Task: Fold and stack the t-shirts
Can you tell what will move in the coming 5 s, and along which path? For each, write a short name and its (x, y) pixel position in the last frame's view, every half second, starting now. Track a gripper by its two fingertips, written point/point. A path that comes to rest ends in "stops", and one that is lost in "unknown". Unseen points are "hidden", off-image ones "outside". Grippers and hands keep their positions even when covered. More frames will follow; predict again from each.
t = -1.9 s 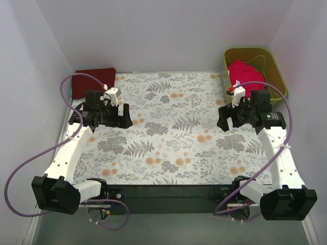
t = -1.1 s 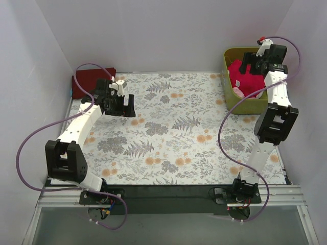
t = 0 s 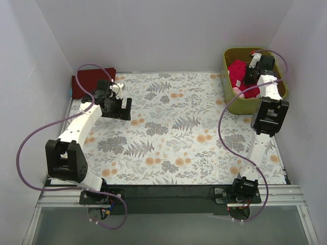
bright red t-shirt: (247, 80) (247, 76) (248, 66) (241, 53) (194, 85) (179, 114) (172, 131) (172, 131) (172, 131) (171, 122) (168, 111)
robot's left gripper: (113, 117)/(130, 119) (114, 116)/(131, 118) (117, 111)/(134, 112) (117, 110)/(134, 109) (114, 110)/(131, 110) (119, 117)/(135, 118) (130, 122)/(144, 126) (138, 115)/(150, 119) (144, 116)/(149, 118) (138, 108)/(139, 108) (123, 99)/(124, 99)
robot's right gripper: (244, 82)/(244, 82) (259, 55)/(259, 55) (263, 33)/(263, 33) outside (211, 11)/(211, 11) (190, 92)/(204, 79) (211, 107)/(225, 100) (202, 133)/(211, 123) (193, 147)/(199, 134) (198, 132)/(198, 132) (206, 117)/(206, 117)

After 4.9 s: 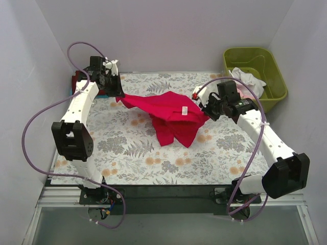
bright red t-shirt: (171, 114) (161, 104) (158, 100) (163, 115) (166, 121) (167, 122) (170, 126) (173, 132) (177, 149) (177, 149) (178, 147)
robot's left gripper: (124, 96)/(125, 96) (102, 82)/(103, 82) (128, 34)/(129, 34) (133, 82)/(147, 83) (126, 118)/(139, 121) (116, 123)/(129, 123) (112, 127)/(126, 126) (110, 127)/(124, 126) (112, 128)/(125, 127) (113, 127)/(126, 125) (118, 131)/(129, 129)
robot's right gripper: (204, 114)/(204, 114) (203, 124)/(203, 124) (212, 94)/(212, 94) (212, 118)/(220, 111) (210, 149)/(213, 144) (201, 161)/(201, 159) (182, 123)/(184, 120) (192, 143)/(192, 141) (187, 117)/(190, 112) (199, 111)/(209, 105) (201, 113)/(201, 113)

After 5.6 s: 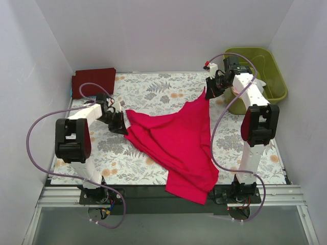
bright red t-shirt: (180, 143) (154, 135) (155, 142) (155, 143) (155, 143) (155, 143) (155, 143) (155, 143) (155, 142) (151, 113) (174, 91)
robot's left gripper: (127, 134)/(128, 134) (106, 127)/(107, 127) (101, 140)/(108, 144) (124, 102)/(132, 103) (126, 99)/(133, 101) (131, 101)/(137, 105) (134, 98)/(138, 103) (132, 101)/(135, 106) (129, 106)/(129, 107) (111, 84)/(111, 85) (91, 62)/(93, 62)
robot's right gripper: (205, 99)/(205, 99) (204, 103)/(204, 103) (224, 121)/(224, 121) (222, 117)/(222, 117) (221, 115)/(221, 115) (221, 115)/(221, 115) (221, 116)/(221, 116) (221, 118)/(221, 118) (219, 111)/(219, 111) (221, 75)/(221, 75) (242, 47)/(242, 47)

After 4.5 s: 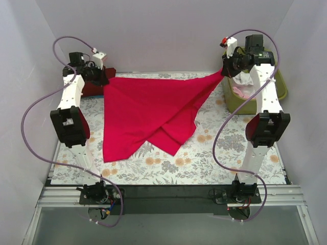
bright red t-shirt: (150, 110) (176, 89) (178, 103) (174, 126) (171, 145) (168, 141) (164, 133) (164, 132) (163, 136) (161, 143) (161, 143)
robot's left gripper: (109, 82)/(110, 83) (90, 62)/(91, 63) (65, 56)/(68, 57) (68, 75)/(70, 76) (99, 114)/(100, 114) (106, 105)/(107, 105) (108, 98)/(109, 98) (108, 97)/(109, 98) (104, 105)/(105, 106) (100, 122)/(102, 125) (100, 114)/(104, 118)
robot's right gripper: (222, 73)/(222, 73) (245, 46)/(245, 46) (283, 48)/(283, 48) (290, 59)/(290, 59) (234, 87)/(234, 87) (216, 88)/(216, 88) (211, 75)/(211, 75) (209, 76)/(209, 76) (214, 86)/(214, 86) (214, 117)/(215, 114) (214, 112)/(216, 108)

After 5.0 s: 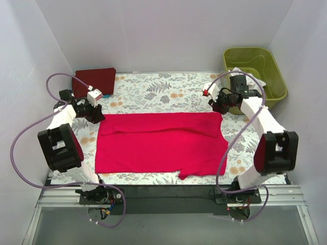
robot's left gripper: (101, 114)/(106, 118) (111, 122)/(116, 125) (139, 121)/(143, 125) (147, 121)/(151, 124) (143, 123)/(147, 127) (142, 123)/(146, 127) (141, 122)/(145, 126) (141, 125)/(145, 129) stops
robot's right gripper: (213, 111)/(215, 107) (212, 124)/(215, 120) (214, 127)/(216, 125) (206, 115)/(212, 110) (205, 123)/(210, 118) (207, 124)/(208, 123) (203, 141)/(203, 141) (200, 147)/(200, 147) (198, 143)/(199, 141) (195, 135)/(198, 132) (192, 137)/(195, 134)

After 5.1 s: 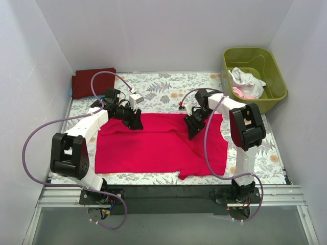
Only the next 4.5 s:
bright red t-shirt: (161, 144) (161, 144) (161, 144) (161, 139) (160, 129) (159, 123) stops
robot's left gripper: (139, 124)/(143, 128) (133, 121)/(138, 123) (117, 125)/(122, 125) (111, 120)/(116, 119) (109, 113)/(113, 112) (109, 109)/(115, 108) (110, 143)/(116, 145) (109, 148)/(115, 150) (109, 147)/(114, 150) (108, 146)/(111, 150)
robot's right gripper: (189, 139)/(191, 137) (188, 145)/(189, 142) (208, 124)/(211, 121) (213, 120)/(216, 117) (211, 107)/(214, 104) (208, 102)/(214, 94) (217, 146)/(219, 141) (214, 150)/(215, 143) (214, 151)/(215, 145) (215, 145)/(215, 145)

